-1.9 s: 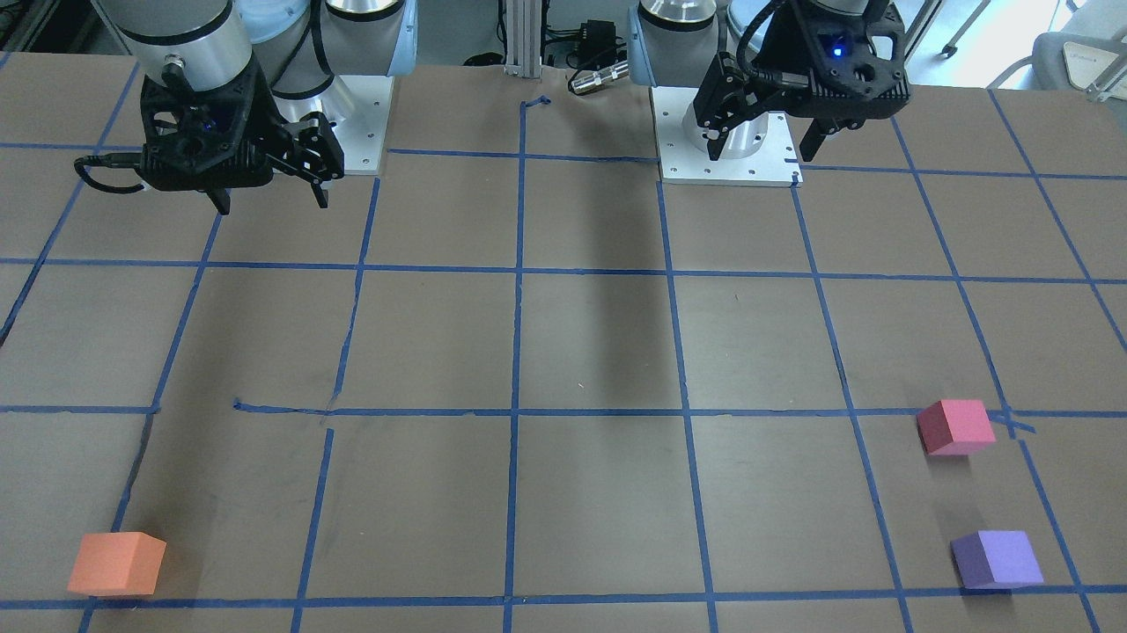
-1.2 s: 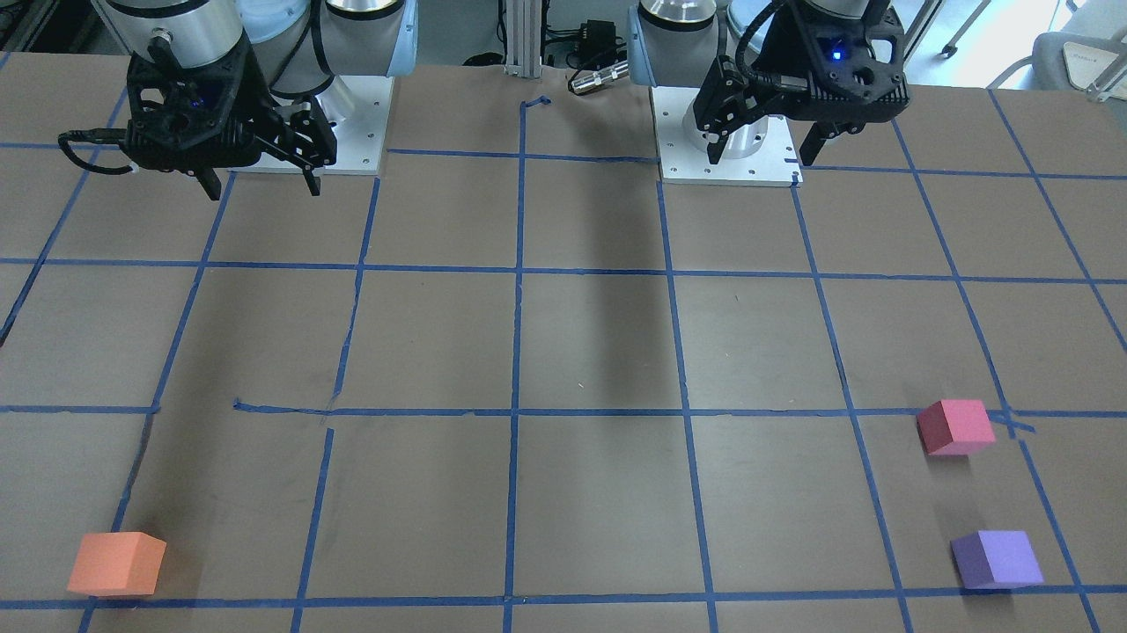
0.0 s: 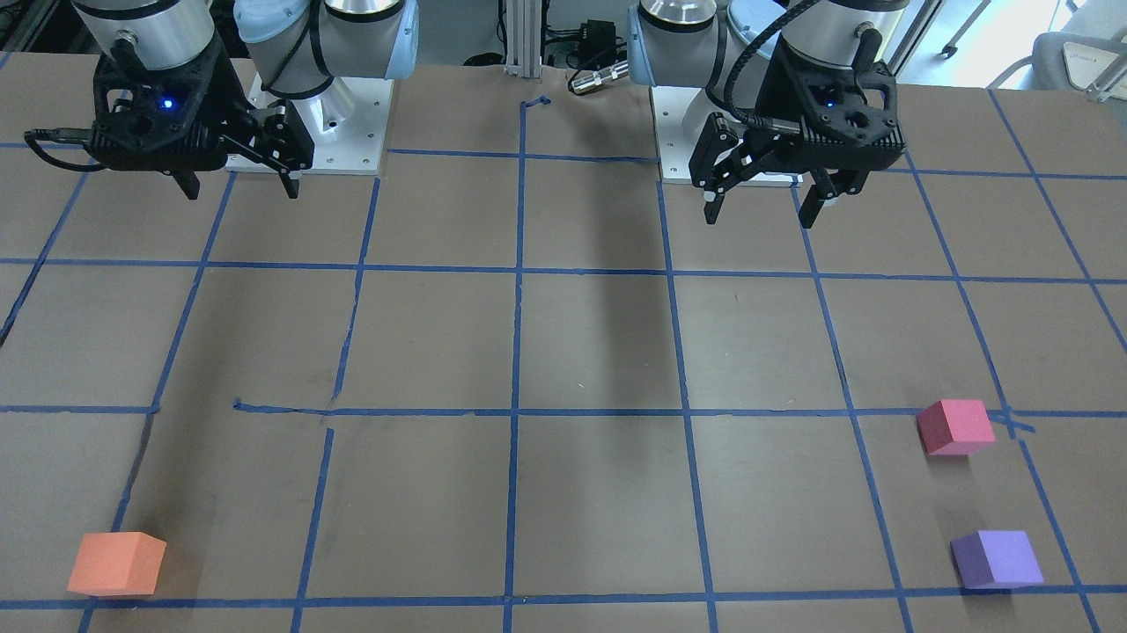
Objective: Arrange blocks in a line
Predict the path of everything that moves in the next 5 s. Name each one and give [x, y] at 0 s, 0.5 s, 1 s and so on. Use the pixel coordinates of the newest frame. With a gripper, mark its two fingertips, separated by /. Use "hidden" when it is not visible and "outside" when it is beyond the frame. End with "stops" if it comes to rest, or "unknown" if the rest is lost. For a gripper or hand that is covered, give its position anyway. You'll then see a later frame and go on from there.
orange block: [118, 564] [118, 564] [118, 564] [118, 564] [118, 564] [118, 564] [118, 564] [122, 562] [135, 555] [254, 532] [391, 504]
robot's right gripper: [292, 192]/[200, 193] [277, 220]/[185, 220] [191, 322]/[99, 323] [153, 452]/[64, 455] [159, 505]/[77, 505] [153, 529]/[73, 527] [155, 543]/[75, 542] [154, 548]/[93, 547] [148, 541]/[93, 541] [277, 510]/[221, 509] [422, 478]/[374, 479]

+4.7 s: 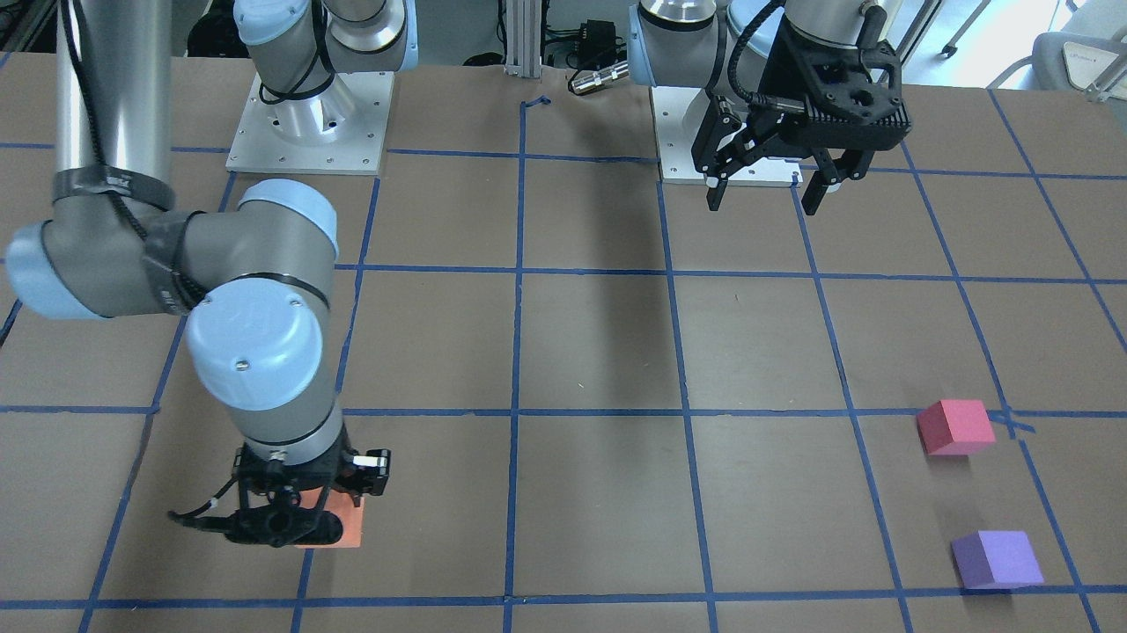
orange block: [328, 519] [440, 493] [487, 487] [526, 483] [549, 480] stops
robot's left gripper: [801, 211]/[715, 207] [802, 211]/[716, 207] [803, 209]/[717, 206] [803, 206]/[717, 203] [802, 206]/[716, 202] [803, 205]/[717, 202] [803, 207]/[717, 204] [802, 206]/[716, 203] [797, 221]/[712, 218] [757, 309]/[677, 309] [665, 395]/[587, 399]
robot's right gripper: [351, 495]/[300, 495] [462, 470]/[416, 471] [536, 464]/[494, 466] [564, 464]/[523, 465] [580, 460]/[514, 462] [542, 441]/[465, 441] [439, 348]/[349, 348] [344, 261]/[248, 264] [320, 220]/[225, 223] [320, 201]/[229, 203] [320, 209]/[230, 207]

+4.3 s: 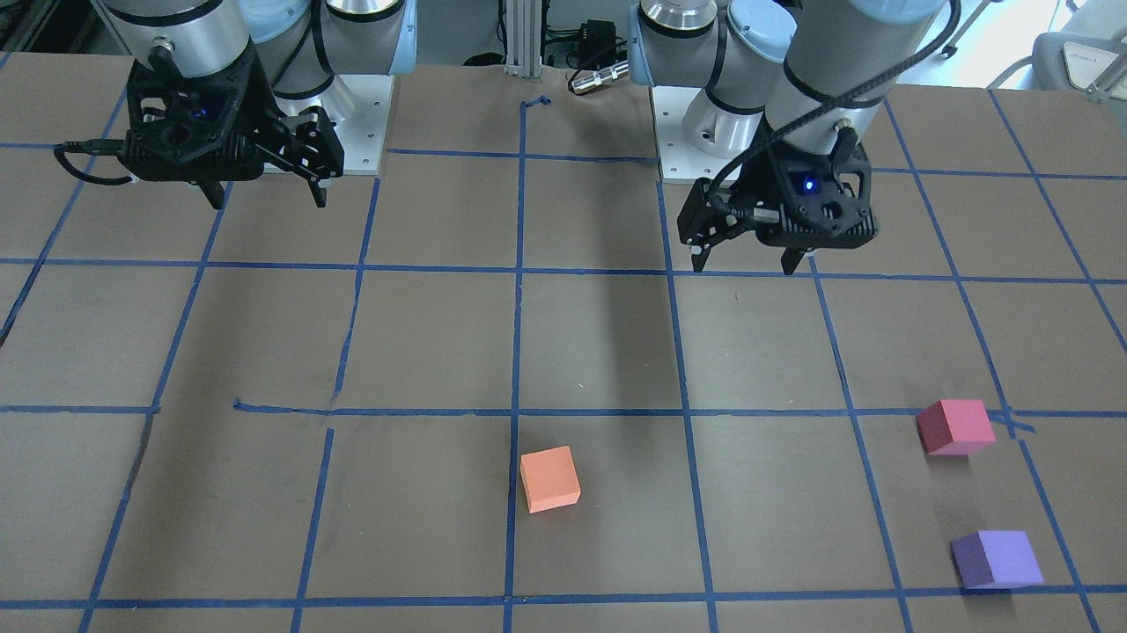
orange block: [549, 480] [549, 480] [549, 480] [549, 480] [551, 480] [553, 480] [556, 480] [600, 487] [685, 484] [808, 471] [930, 457]
robot's left gripper: [779, 269]/[698, 268] [705, 367]/[627, 369] [615, 433]/[539, 439] [596, 466]/[527, 474] [587, 478]/[520, 489] [585, 484]/[517, 494] [579, 475]/[532, 481] [595, 472]/[554, 477] [702, 462]/[660, 471] [852, 431]/[813, 443] [958, 434]/[920, 443]
robot's right gripper: [319, 202]/[226, 203] [320, 205]/[230, 205] [319, 214]/[228, 211] [320, 216]/[230, 213] [324, 215]/[234, 213] [322, 214]/[233, 212] [312, 217]/[222, 213] stops

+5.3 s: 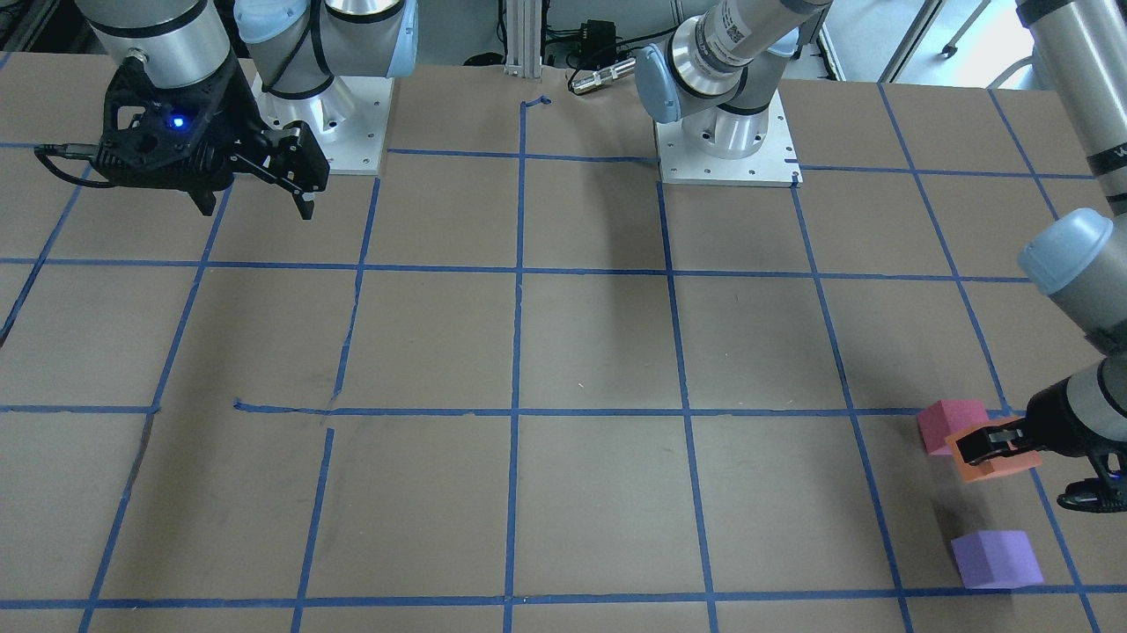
orange block: [997, 450] [997, 462] [997, 474] [996, 484] [990, 487] [985, 491] stops
robot's left gripper: [1000, 451]/[962, 457] [1017, 471]/[977, 472] [1019, 481]/[977, 475] [1005, 490]/[965, 484] [1001, 491]/[961, 487] [996, 494]/[957, 492] [993, 499]/[954, 498] [992, 499]/[948, 498] [1009, 492]/[946, 489] [1030, 410]/[962, 404] [1047, 255]/[970, 246]

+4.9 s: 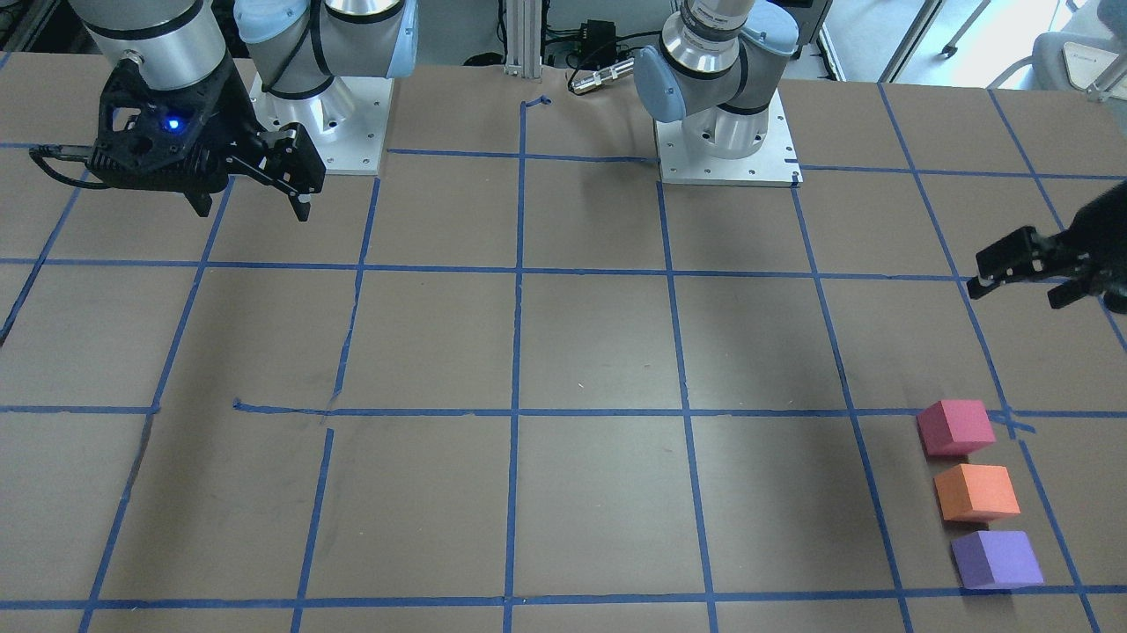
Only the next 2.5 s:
robot's left gripper: [1045, 302]/[970, 293] [1042, 188]/[962, 185] [904, 172]/[815, 178] [816, 174]/[723, 173] [813, 193]/[718, 192] [808, 191]/[714, 189]

